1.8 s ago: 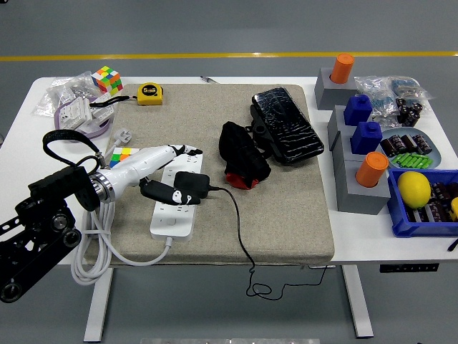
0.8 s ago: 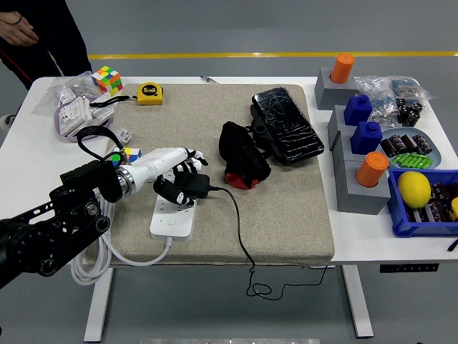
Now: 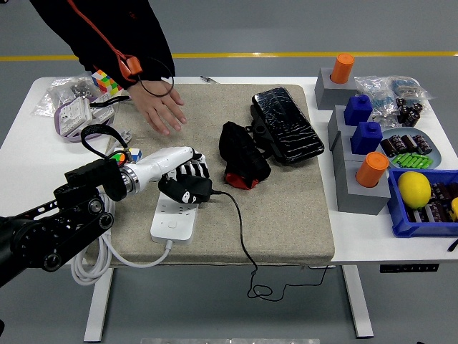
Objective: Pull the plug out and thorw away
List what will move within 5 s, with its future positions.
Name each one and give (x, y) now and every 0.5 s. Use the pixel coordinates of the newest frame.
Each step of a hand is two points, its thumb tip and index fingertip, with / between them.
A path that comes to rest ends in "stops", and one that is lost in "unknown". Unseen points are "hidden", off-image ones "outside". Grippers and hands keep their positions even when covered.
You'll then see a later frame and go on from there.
black power adapter plug: (195, 188) (204, 174) (237, 176) (246, 196) (245, 204) stops
white and black robot hand: (201, 199)/(208, 173) (210, 188)/(216, 158) (243, 191)/(246, 153) (252, 209)/(256, 175) (247, 217)/(257, 182) (250, 204)/(247, 149) (217, 188)/(211, 123) (184, 219)/(187, 179) (170, 236)/(178, 206) (166, 244)/(176, 219) (166, 246)/(176, 224)
human hand: (182, 104)/(185, 122) (191, 127)/(184, 146) (195, 132)/(187, 152) stops

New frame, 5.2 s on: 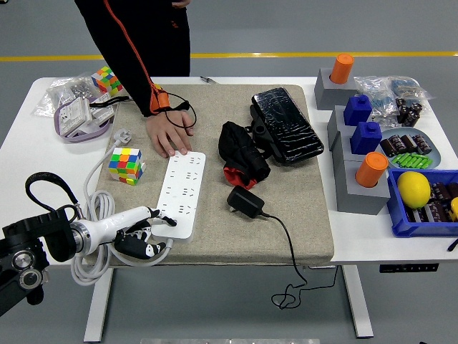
white and black robot hand: (165, 245)/(176, 224) (172, 240)/(182, 216) (178, 185)/(186, 155) (166, 162)/(156, 129) (156, 154)/(145, 123) (152, 150)/(140, 122) (151, 149)/(139, 122) (147, 145)/(136, 117) stops
human hand: (192, 134)/(185, 153) (193, 134)/(186, 153) (186, 120)/(181, 138) (21, 25)/(14, 30) outside outside outside outside outside outside outside

